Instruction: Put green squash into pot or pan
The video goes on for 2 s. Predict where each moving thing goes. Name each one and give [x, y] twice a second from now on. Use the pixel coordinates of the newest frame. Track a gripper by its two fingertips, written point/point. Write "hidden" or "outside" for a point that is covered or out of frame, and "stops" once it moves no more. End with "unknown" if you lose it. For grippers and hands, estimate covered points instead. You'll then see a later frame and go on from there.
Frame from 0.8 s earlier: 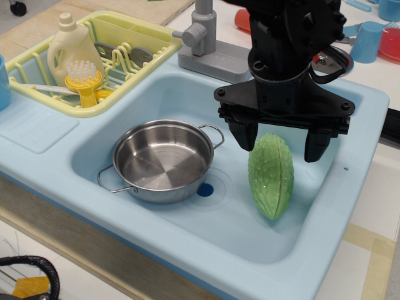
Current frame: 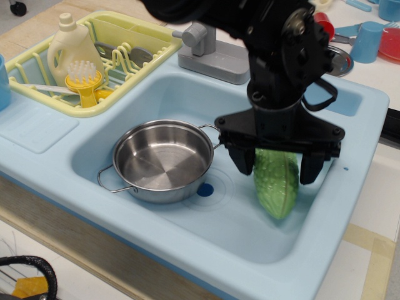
green toy squash: [276, 176] [273, 177] [260, 122] [204, 113] [171, 107]
black robot gripper: [247, 172]/[306, 182] [246, 178]/[300, 186] [229, 127]/[286, 137] [177, 119]/[230, 126] [145, 113]/[197, 120]

